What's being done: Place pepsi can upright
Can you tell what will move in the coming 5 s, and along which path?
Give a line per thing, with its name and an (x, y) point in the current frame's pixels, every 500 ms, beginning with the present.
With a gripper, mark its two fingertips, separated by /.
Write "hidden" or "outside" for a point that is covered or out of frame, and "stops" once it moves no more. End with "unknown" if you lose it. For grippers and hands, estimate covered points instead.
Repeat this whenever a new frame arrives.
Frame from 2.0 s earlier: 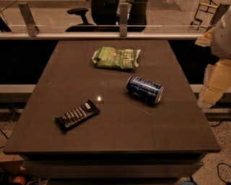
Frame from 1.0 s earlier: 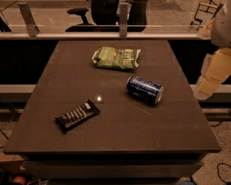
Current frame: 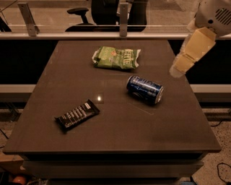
robot gripper with yellow fingers: (175, 74)/(189, 27) (165, 73)/(184, 29) (154, 73)/(180, 31) (144, 74)/(174, 35) (138, 78)/(169, 40) (132, 81)/(164, 45) (126, 85)/(157, 52) (123, 89)/(156, 56) (124, 93)/(158, 62) (128, 97)/(162, 67) (130, 98)/(164, 68)

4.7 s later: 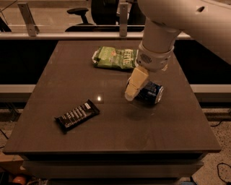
robot gripper with yellow fingers: (129, 98)/(164, 68) (130, 98)/(164, 68) (132, 97)/(163, 67) (132, 97)/(162, 67) (130, 98)/(160, 68) (129, 99)/(158, 69) (127, 101)/(156, 71) (128, 102)/(154, 74) (134, 100)/(150, 80) (137, 98)/(147, 83) (137, 97)/(148, 82)

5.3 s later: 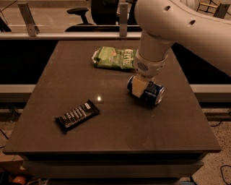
blue pepsi can: (146, 90) (154, 87) (161, 83) (168, 79) (169, 72) (167, 67) (164, 64) (160, 66) (156, 69) (152, 71) (149, 73)
robot gripper with yellow fingers: (138, 96)/(149, 82) (144, 93)/(156, 79) (151, 89)/(162, 75) (156, 83)/(167, 70) (158, 76)/(167, 64) (156, 70)/(165, 59) (154, 67)/(161, 56) (150, 70)/(158, 58) (147, 73)/(155, 61) (144, 75)/(152, 64) (142, 76)/(150, 65)

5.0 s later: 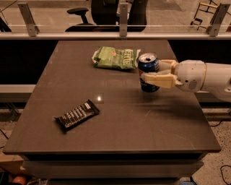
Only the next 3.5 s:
blue pepsi can: (149, 73) (148, 75) (148, 78) (147, 80) (146, 80) (145, 80) (143, 81) (145, 82)
robot gripper with yellow fingers: (142, 76)/(150, 65) (141, 79)/(150, 68) (141, 82)/(150, 71) (141, 83)/(150, 73) (139, 83)/(149, 73) (138, 83)/(148, 73) (136, 85)/(147, 73) (140, 99)/(152, 64)

